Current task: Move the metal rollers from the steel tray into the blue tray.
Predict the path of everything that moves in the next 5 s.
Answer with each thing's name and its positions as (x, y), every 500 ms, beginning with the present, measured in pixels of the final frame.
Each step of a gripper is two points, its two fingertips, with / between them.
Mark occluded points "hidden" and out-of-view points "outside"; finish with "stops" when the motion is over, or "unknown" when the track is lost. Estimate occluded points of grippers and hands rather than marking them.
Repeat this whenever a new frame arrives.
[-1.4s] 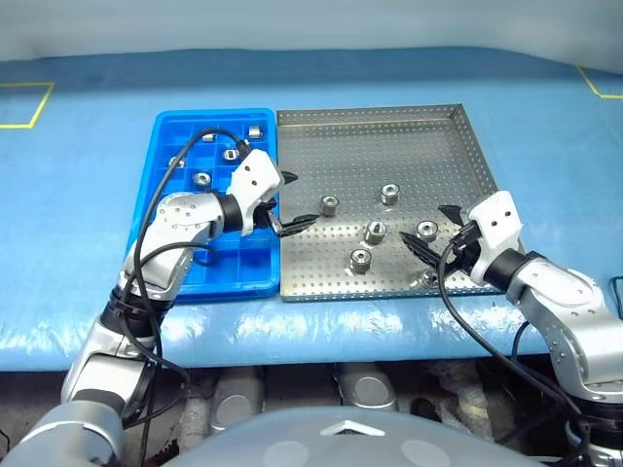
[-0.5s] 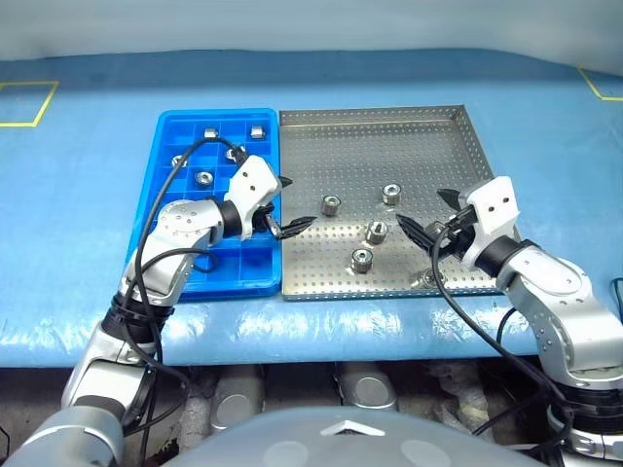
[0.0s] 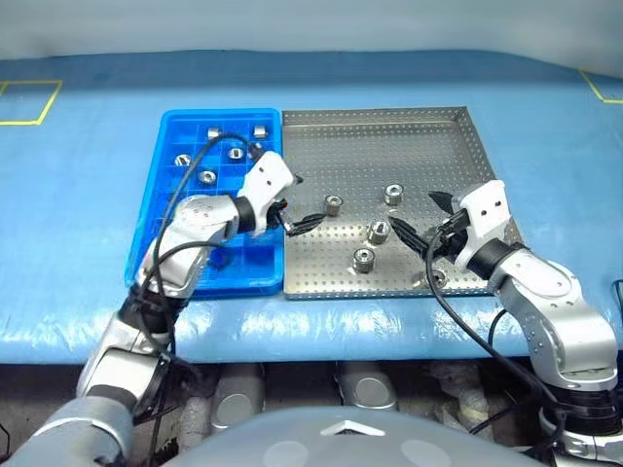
metal roller: (333, 205) (311, 177) (289, 148) (229, 134) hidden hidden (161, 210) (153, 215) (152, 215) hidden hidden
metal roller: (364, 260) (359, 259) (354, 258) (354, 257) (363, 260) (371, 262) (356, 257) (349, 256) (347, 251) (287, 239) (212, 225)
metal roller: (379, 233) (373, 231) (367, 230) (367, 229) (376, 233) (385, 236) (369, 230) (363, 228) (362, 227) (367, 228) (374, 231)
metal roller: (393, 195) (387, 193) (380, 191) (380, 191) (392, 194) (402, 197) (383, 191) (375, 190) (375, 190) (380, 191) (387, 193)
metal roller: (435, 234) (428, 230) (421, 226) (419, 223) hidden hidden (427, 227) (421, 223) (417, 220) (423, 224) (430, 229)
metal roller: (435, 278) (430, 275) (425, 272) (425, 272) (434, 277) (442, 283) (427, 272) (420, 268) (420, 268) (424, 271) (430, 275)
left gripper: (303, 180)/(327, 215) (290, 158)/(315, 184) (277, 137)/(303, 153) (218, 133)/(244, 141) (193, 164)/(220, 168) (219, 171)/(254, 184) (333, 230)/(358, 264) (346, 241)/(361, 276) (342, 241)/(356, 262) (280, 230)/(297, 248) (204, 217)/(225, 234)
right gripper: (428, 194)/(388, 217) (426, 193)/(385, 217) (423, 193)/(382, 216) (420, 196)/(380, 219) (416, 196)/(377, 219) (414, 195)/(374, 218) (452, 202)/(406, 220) (457, 204)/(410, 221) (450, 203)/(404, 221) (438, 202)/(395, 223) (424, 202)/(385, 225)

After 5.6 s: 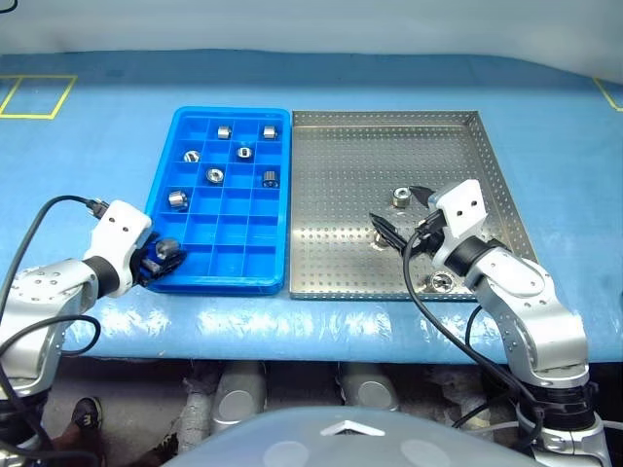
metal roller: (178, 199) (173, 203) (151, 213) (135, 224) hidden hidden hidden (167, 204) (170, 203) (178, 202) (171, 206)
metal roller: (167, 249) (159, 262) (141, 278) (128, 290) hidden (154, 267) (160, 269) (153, 271) (156, 268) (170, 266) (165, 271)
metal roller: (384, 236) (381, 235) (367, 228) (356, 223) (288, 158) (188, 206) (198, 232) (193, 235) (195, 236) (203, 232) (198, 234)
metal roller: (401, 197) (398, 196) (377, 190) (362, 186) (362, 186) (394, 194) (400, 196) (393, 194) (395, 195) (401, 195) hidden
metal roller: hidden hidden (421, 223) (407, 216) (407, 216) hidden hidden hidden hidden hidden hidden
metal roller: (442, 282) (439, 280) (423, 270) (411, 261) (411, 261) (437, 278) (441, 280) (436, 277) (438, 278) (442, 280) (436, 276)
left gripper: (159, 234)/(187, 254) (264, 193)/(294, 217) (353, 216)/(374, 241) (352, 215)/(365, 230) (280, 154)/(301, 168) (179, 201)/(201, 214) (185, 221)/(222, 226) (56, 190)/(128, 182) (56, 223)/(126, 220) (66, 197)/(137, 194) (165, 146)/(209, 158)
right gripper: (409, 188)/(369, 214) (429, 193)/(385, 215) (449, 199)/(402, 219) (456, 197)/(408, 217) (433, 194)/(387, 216) (414, 187)/(373, 212) (416, 188)/(374, 213) (438, 179)/(398, 186) (422, 178)/(388, 186) (410, 181)/(384, 193) (388, 162)/(363, 168)

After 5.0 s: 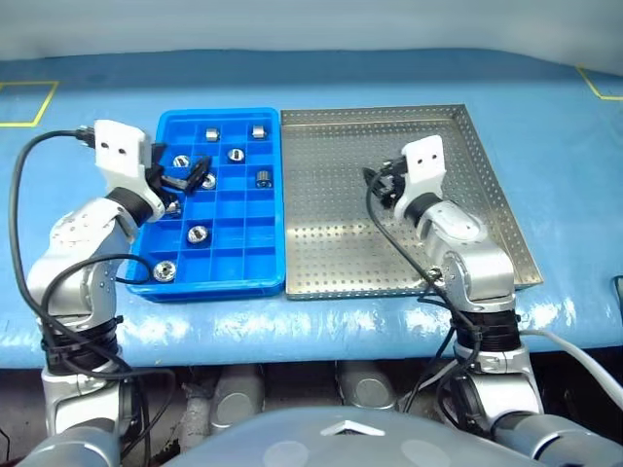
metal roller: (171, 206) (169, 207) (172, 205) (172, 205) (170, 205) (175, 202) (179, 201) (185, 199) (154, 212) stops
metal roller: (198, 234) (196, 235) (199, 233) (199, 233) (197, 233) (201, 232) (203, 231) (209, 230) hidden hidden hidden
metal roller: hidden (398, 195) (400, 195) (400, 196) (383, 175) (255, 173) (250, 196) (244, 207) hidden hidden hidden
metal roller: hidden (438, 230) hidden hidden hidden (443, 233) (446, 236) (453, 240) (421, 223) (390, 210) (353, 196)
metal roller: (436, 276) hidden (437, 277) hidden hidden (440, 280) (443, 283) (450, 287) (422, 268) hidden hidden
left gripper: (165, 146)/(209, 158) (141, 126)/(187, 140) (151, 141)/(196, 155) (155, 146)/(200, 161) (143, 138)/(189, 153) (64, 119)/(127, 125) (90, 134)/(145, 142) (151, 144)/(201, 156) (270, 162)/(303, 190) (243, 143)/(279, 170) (210, 121)/(250, 148)
right gripper: (388, 162)/(363, 168) (301, 168)/(282, 186) (422, 174)/(392, 179) (411, 185)/(384, 195) (392, 161)/(368, 172) (261, 163)/(237, 179) (257, 184)/(232, 198) (319, 148)/(286, 164) (456, 206)/(417, 216) (418, 197)/(384, 207) (369, 185)/(338, 195)

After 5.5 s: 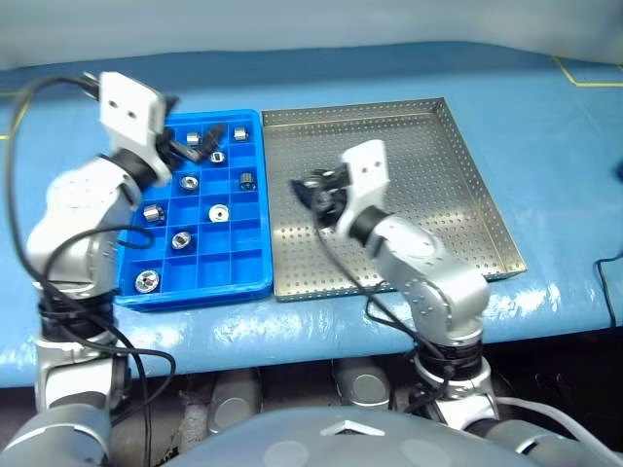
metal roller: (153, 213) (176, 201) (176, 201) (172, 202) hidden (151, 216) (153, 215) (157, 213) (161, 211) stops
metal roller: (147, 281) (165, 269) (165, 269) (163, 270) hidden hidden hidden hidden hidden hidden hidden
metal roller: (181, 240) (201, 231) (201, 231) (199, 233) hidden hidden hidden hidden hidden hidden hidden
metal roller: (219, 214) hidden hidden (236, 208) hidden hidden hidden hidden hidden hidden hidden
metal roller: (315, 182) (210, 253) (225, 246) (234, 267) (224, 271) (216, 274) (219, 274) (222, 273) (225, 272) stops
metal roller: hidden (440, 282) (440, 282) (437, 280) (428, 270) (422, 268) (423, 270) (426, 270) (431, 274) stops
left gripper: (178, 99)/(222, 126) (121, 83)/(175, 105) (135, 94)/(187, 117) (147, 90)/(198, 113) (265, 147)/(302, 172) (285, 157)/(320, 182) (281, 168)/(316, 192) stops
right gripper: (319, 172)/(292, 183) (210, 241)/(183, 258) (230, 233)/(202, 248) (239, 226)/(203, 247) (417, 233)/(381, 257) (444, 239)/(414, 270) (441, 238)/(414, 268) (432, 251)/(417, 272) (435, 257)/(421, 274) (439, 263)/(426, 276) (435, 261)/(422, 271)

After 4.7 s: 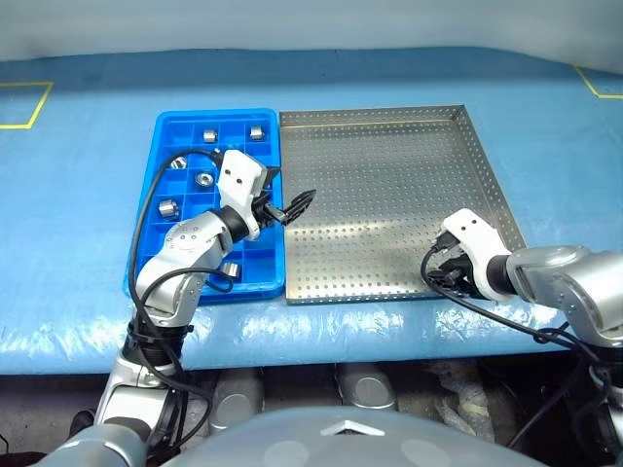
metal roller: (168, 208) (163, 211) (161, 212) (157, 214) (161, 212) (162, 212) hidden (168, 207) (166, 208) (163, 210) (160, 211)
metal roller: (437, 278) (431, 275) (431, 275) (429, 272) (433, 274) (435, 275) (385, 218) (292, 207) (266, 220) (260, 234) (254, 240)
left gripper: (280, 168)/(316, 190) (280, 168)/(316, 189) (279, 166)/(315, 188) (281, 169)/(316, 191) (279, 172)/(314, 193) (277, 172)/(313, 192) (245, 140)/(284, 161) (163, 101)/(213, 124) (196, 119)/(241, 144) (261, 150)/(295, 177) (298, 169)/(327, 201)
right gripper: (440, 266)/(428, 277) (432, 256)/(420, 268) (433, 245)/(419, 262) (443, 249)/(424, 269) (441, 262)/(427, 274) (440, 263)/(427, 274) (382, 203)/(362, 215) (288, 192)/(267, 204) (321, 182)/(293, 197) (388, 168)/(349, 187) (409, 174)/(371, 195)

